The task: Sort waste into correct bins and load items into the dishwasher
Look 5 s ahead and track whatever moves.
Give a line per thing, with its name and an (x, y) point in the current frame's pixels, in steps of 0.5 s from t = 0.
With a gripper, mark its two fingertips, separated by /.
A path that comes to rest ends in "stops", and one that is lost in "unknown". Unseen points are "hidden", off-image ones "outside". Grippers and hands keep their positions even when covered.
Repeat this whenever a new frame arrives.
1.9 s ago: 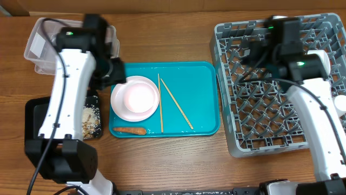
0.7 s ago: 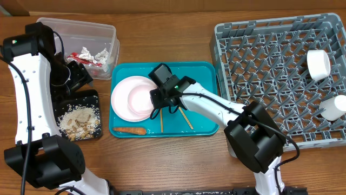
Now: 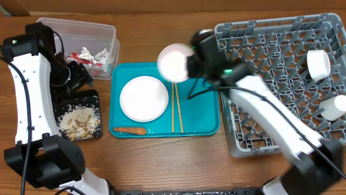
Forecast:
small pink bowl: (176, 63) (273, 41) (328, 49) (319, 53) (297, 53) (277, 55) (271, 54) stops
wooden chopstick: (178, 103) (178, 103) (178, 103) (178, 103) (178, 103) (178, 103) (178, 103) (178, 103) (179, 104) (182, 104) (190, 101)
robot's left gripper: (75, 99)/(93, 86) (75, 98)/(93, 84) (75, 98)/(94, 84) (82, 93)/(101, 81) stops
robot's right gripper: (200, 59)/(200, 59) (312, 41)/(312, 41) outside (330, 55)/(330, 55) (302, 53)/(302, 53) (264, 64)/(274, 61) (219, 60)/(239, 59) (176, 98)/(192, 94) (179, 112)/(190, 109) (185, 112)/(188, 111) (190, 114)/(190, 114)

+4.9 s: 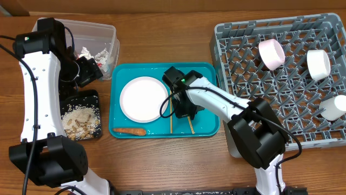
wooden chopstick: (184, 106) (215, 82) (229, 92) hidden hidden hidden hidden hidden hidden hidden hidden
wooden chopstick: (171, 104) (171, 104) (171, 104) (171, 104) (171, 104) (171, 104) (175, 103) (195, 98) (237, 74) (234, 90) hidden
robot's right gripper: (189, 114)/(189, 114) (218, 86)/(218, 86) (240, 96)/(240, 96) (234, 102)/(243, 100) (198, 82)/(209, 79) (170, 118)/(179, 114) (177, 116)/(179, 115) (195, 111)/(195, 111) (241, 85)/(241, 85) (237, 101)/(239, 101) (216, 73)/(225, 72)

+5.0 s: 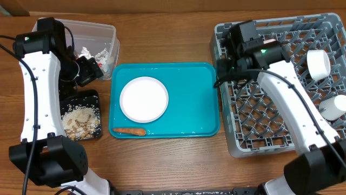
pale pink plate: (144, 100) (144, 100) (148, 105) (190, 77) (245, 41) (269, 44) hidden (248, 58) stops
robot's left gripper: (80, 94)/(102, 79) (80, 94)/(102, 79) (80, 94)/(102, 79) (80, 94)/(102, 80) (80, 94)/(102, 79) (80, 94)/(102, 79) (80, 94)/(102, 79) (80, 95)/(103, 80) (101, 97)/(126, 83) (128, 121)/(150, 105) (135, 133)/(152, 115)
robot's right gripper: (216, 73)/(225, 72) (168, 95)/(178, 91) (173, 105)/(173, 105) (208, 79)/(208, 79) (301, 45)/(301, 45) (287, 63)/(287, 63) (256, 69)/(265, 69) (244, 76)/(262, 76) (270, 77)/(303, 85) (269, 88)/(301, 97) (268, 89)/(300, 98)

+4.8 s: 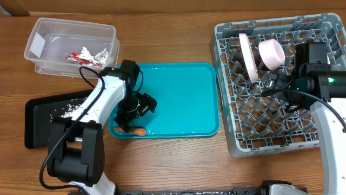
orange carrot: (130, 131) (131, 129) (131, 126) (132, 122) (132, 121) (131, 118) (98, 103) (62, 110) (55, 108) (56, 104) (59, 107)
robot's left gripper: (134, 131)/(152, 112) (135, 136)/(152, 118) (134, 133)/(149, 116) (134, 127)/(140, 120) (134, 125)/(137, 122) (131, 124)/(135, 121) (100, 102)/(104, 99) (58, 116)/(60, 112) (58, 118)/(61, 114) (59, 105)/(62, 101) (64, 112)/(66, 108)

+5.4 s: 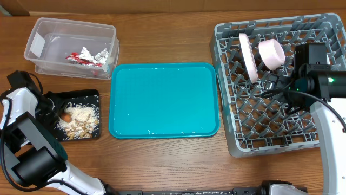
orange carrot: (57, 112) (57, 112) (58, 113) (59, 111) (60, 105) hidden hidden hidden (61, 102) stops
black tray with food scraps: (63, 117) (63, 117) (63, 117) (63, 116) (63, 110) (63, 107) stops
robot's left gripper: (59, 118)/(66, 109) (55, 112)/(60, 104) (48, 106)/(48, 106) (46, 98)/(46, 98) (47, 87)/(49, 84) (51, 93)/(56, 86) (89, 95)/(105, 83) (103, 136)/(131, 128) (106, 117)/(138, 114) (89, 123)/(124, 120) (89, 125)/(123, 122)
robot's right gripper: (268, 91)/(301, 100) (268, 91)/(301, 100) (268, 91)/(301, 100) (268, 92)/(301, 101) (268, 92)/(301, 100) (268, 91)/(300, 100) (252, 75)/(279, 84) (250, 99)/(278, 108) (261, 96)/(292, 103) (263, 118)/(295, 124) (263, 118)/(295, 124)

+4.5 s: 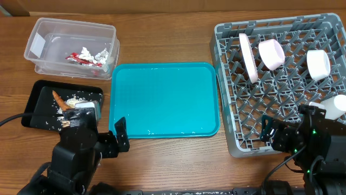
robot's left gripper: (89, 123)/(124, 120) (89, 125)/(123, 122) (89, 125)/(123, 122) (89, 126)/(123, 122) (89, 126)/(123, 122) (89, 126)/(123, 122) (88, 128)/(122, 124) (90, 119)/(118, 112) (89, 111)/(117, 108) (95, 115)/(123, 113) (95, 115)/(123, 113)
robot's right gripper: (263, 118)/(295, 124) (263, 118)/(295, 124) (269, 114)/(302, 120) (259, 107)/(289, 108) (252, 109)/(280, 108) stops

